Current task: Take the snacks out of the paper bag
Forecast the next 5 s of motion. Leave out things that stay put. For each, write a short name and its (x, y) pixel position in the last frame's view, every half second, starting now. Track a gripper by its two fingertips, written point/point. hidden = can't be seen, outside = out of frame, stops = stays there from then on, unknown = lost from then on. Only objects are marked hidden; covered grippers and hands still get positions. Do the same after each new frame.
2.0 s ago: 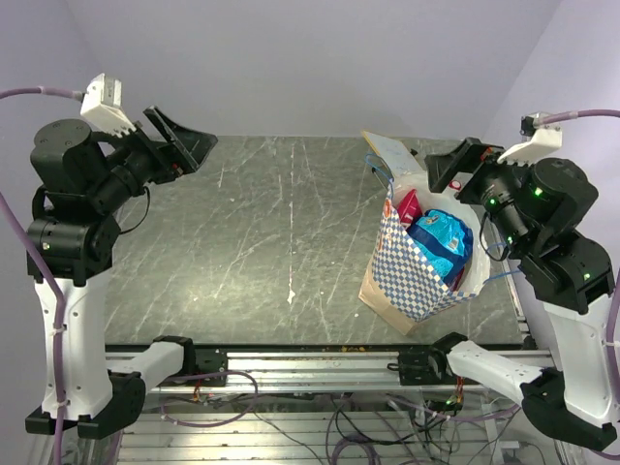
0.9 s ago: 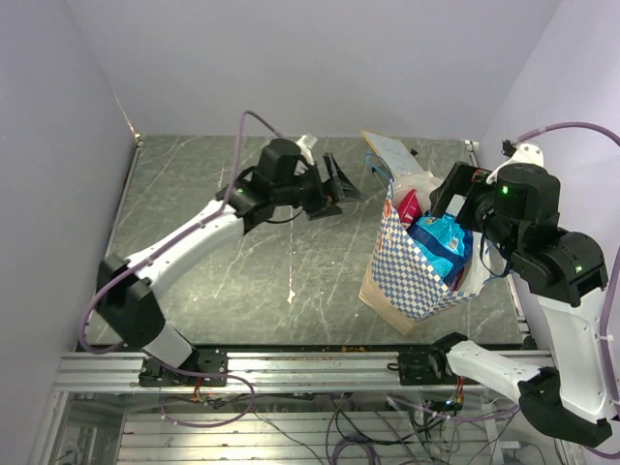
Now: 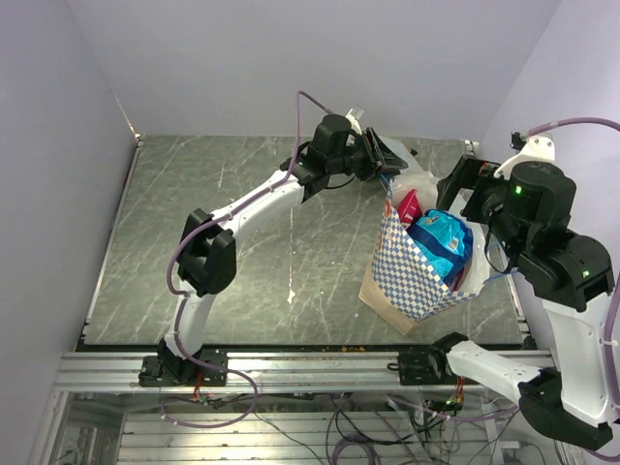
checkered paper bag: (423, 257) (424, 256) (413, 252) (370, 234) (331, 226) (329, 226) (330, 226) (329, 227) (345, 228) (367, 231) (382, 240)
red chips bag: (410, 215) (408, 215) (389, 214) (333, 207) (292, 205) (291, 205) (291, 205) (289, 207) (302, 212) (323, 221) (341, 237)
blue snack bag: (439, 246) (439, 244) (424, 238) (373, 219) (333, 211) (331, 211) (332, 211) (330, 212) (344, 213) (364, 216) (384, 226)
robot's left gripper: (401, 174)/(408, 168) (406, 161)/(406, 161) (383, 166)/(383, 166) (311, 170)/(311, 170) (280, 167)/(280, 167) (279, 172)/(279, 172) (277, 182)/(277, 182) (276, 184)/(276, 184) (276, 187)/(276, 187) (317, 193)/(317, 193) (324, 230)/(324, 230)
robot's right gripper: (441, 182)/(486, 190) (449, 181)/(495, 191) (449, 180)/(495, 190) (415, 180)/(458, 184) (401, 184)/(444, 187) (388, 191)/(413, 198) (379, 184)/(381, 188) (381, 179)/(384, 184) (386, 176)/(386, 176) (427, 145)/(428, 146) (392, 178)/(392, 178)

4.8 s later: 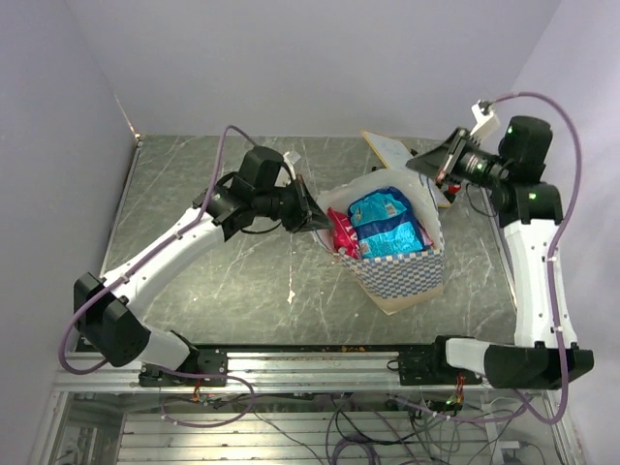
checkered paper bag: (386, 239) (374, 242) (368, 245) (364, 246) (360, 251) (356, 257) (358, 256) (360, 255) (361, 251) (357, 244) (354, 247)
red chips bag: (343, 236) (337, 240) (335, 243) (333, 245) (329, 248) (326, 251) (330, 251) (333, 248) (335, 244) (335, 247) (331, 225)
blue snack bag: (386, 225) (379, 228) (375, 229) (370, 232) (362, 236) (355, 240) (358, 239) (363, 237) (366, 234) (367, 233) (363, 238)
robot's left gripper: (332, 224)/(332, 224) (299, 241)/(311, 235) (282, 231)/(307, 220) (289, 226)/(321, 214) (259, 230)/(292, 226) (288, 253)/(301, 250) (307, 249)/(324, 245) (318, 243)/(334, 239) (328, 232)/(328, 232) (330, 222)/(330, 222) (342, 191)/(342, 191)
robot's right gripper: (408, 162)/(408, 163) (382, 185)/(382, 185) (372, 181)/(372, 181) (356, 187)/(356, 187) (302, 220)/(302, 220) (328, 203)/(329, 203) (345, 196)/(346, 196) (349, 199)/(349, 200) (353, 200)/(354, 200) (354, 195)/(354, 196) (360, 192)/(360, 192)

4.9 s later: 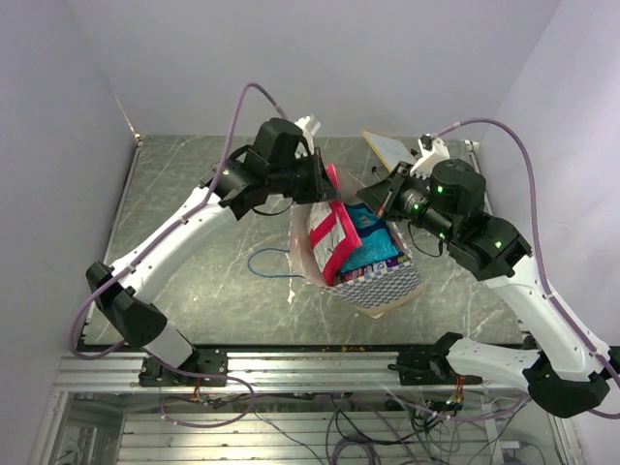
checkered paper bag: (355, 246) (352, 250) (351, 252) (351, 252) (351, 252) (351, 251) (351, 251) (375, 249) (397, 251) (390, 255) (384, 260)
red chips bag: (333, 231) (315, 182) (258, 147) (239, 138) (237, 155) (232, 166) (228, 178) (226, 183) stops
blue snack bag: (364, 237) (355, 242) (351, 244) (351, 244) (351, 244) (351, 244) (351, 244) (369, 239) (389, 239) (385, 246) (381, 249)
purple candy packet: (373, 266) (378, 252) (381, 246) (381, 246) (381, 246) (381, 246) (381, 246) (384, 252) hidden (393, 273) (392, 273)
robot's left gripper: (340, 197)/(340, 197) (332, 149)/(332, 149) (237, 91)/(237, 91) (223, 113)/(223, 113) (207, 164)/(211, 158) (218, 219)/(240, 199) (246, 264)/(269, 248) (313, 248)/(313, 248) (369, 242)/(369, 242) (321, 284)/(321, 284) (305, 274)/(325, 276)
robot's right gripper: (359, 192)/(359, 192) (376, 187)/(377, 188) (390, 186)/(391, 187) (388, 187)/(389, 187) (389, 188)/(390, 188) (383, 186)/(383, 186) (387, 181)/(388, 181) (423, 168)/(424, 168) (450, 141)/(451, 141) (357, 196)/(358, 196) (386, 196)/(386, 196)

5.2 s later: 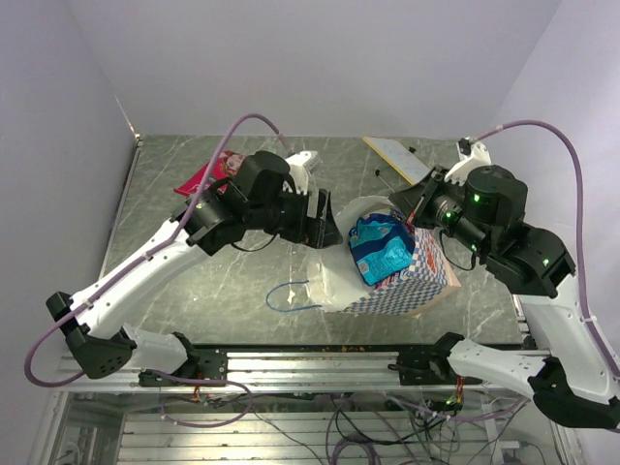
checkered paper bag: (384, 264) (384, 264) (384, 264) (383, 261) (382, 260) (384, 267) (374, 273) (371, 273) (372, 270) stops
blue snack bag: (382, 249) (382, 249) (382, 249) (382, 248) (379, 248) (367, 264) (355, 272) (345, 262) (297, 225) (246, 188) (260, 205)
robot's left gripper: (315, 231)/(342, 240) (356, 238)/(379, 246) (367, 238)/(388, 244) (365, 217)/(395, 222) (377, 213)/(381, 214) (366, 230)/(366, 230) (353, 243)/(353, 243) (346, 220)/(346, 220) (321, 152)/(321, 152) (247, 125)/(247, 125) (243, 131)/(243, 131)
robot's right gripper: (392, 195)/(393, 195) (388, 189)/(389, 189) (392, 190)/(393, 190) (394, 194)/(395, 194) (395, 193)/(396, 193) (409, 193)/(410, 193) (403, 188)/(403, 188) (399, 187)/(400, 187) (399, 185)/(400, 185) (403, 185)/(403, 186) (403, 187)/(404, 187)

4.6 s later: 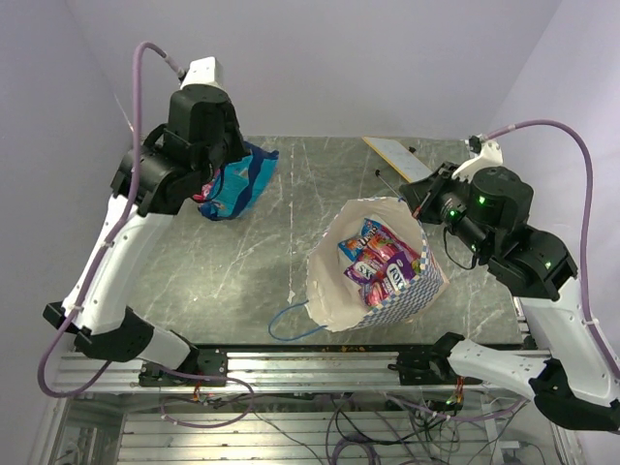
checkered paper bag: (374, 265) (374, 265) (374, 265) (378, 265) (395, 253) (405, 231) (382, 245) (384, 254) (383, 259) stops
blue snack bag: (235, 180) (266, 212) (294, 239) stops
purple candy packet: (389, 279) (389, 279) (389, 279) (390, 275) (402, 252) (417, 227) (398, 256) (395, 269) stops
robot's left gripper: (242, 135)/(242, 135) (245, 122)/(245, 122) (255, 170)/(267, 166) (276, 229)/(294, 220) (320, 252)/(338, 251) (327, 249)/(347, 251) (308, 257)/(330, 260) (316, 268)/(336, 274) (359, 279)/(374, 297) (370, 275)/(390, 293) (383, 268)/(408, 286)
robot's right gripper: (403, 186)/(404, 186) (403, 187)/(404, 187) (404, 189)/(405, 189) (419, 184)/(420, 184) (459, 157)/(460, 157) (419, 166)/(420, 165) (406, 215)/(407, 215) (367, 235)/(368, 235) (373, 220)/(374, 220) (383, 218)/(383, 218) (384, 220)/(385, 220)

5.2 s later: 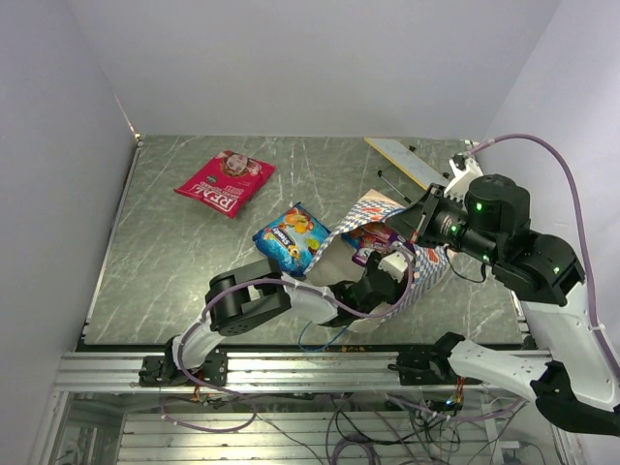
checkered paper bag: (380, 262) (383, 265) (385, 266) (385, 264) (385, 264) (386, 264) (388, 266) (390, 270) (396, 287) (388, 279) (363, 259)
purple candy packet: (394, 265) (394, 268) (384, 271) (332, 261) (273, 244) (271, 234) (289, 232) (289, 236) stops
robot's left gripper: (388, 268)/(409, 284) (392, 274)/(393, 275) (373, 281)/(374, 281) (327, 279)/(328, 280) (248, 233)/(249, 233) (271, 230)/(272, 230) (290, 229)/(291, 229) (283, 233)/(299, 240) (280, 233)/(306, 243) (284, 211)/(313, 218) (282, 210)/(310, 216)
robot's right gripper: (387, 220)/(388, 220) (392, 219)/(392, 219) (402, 216)/(403, 217) (399, 207)/(399, 207) (401, 202)/(402, 202) (409, 200)/(409, 200) (413, 200)/(414, 200) (424, 207)/(425, 207) (424, 208)/(425, 208) (397, 179)/(398, 179) (400, 145)/(401, 145)

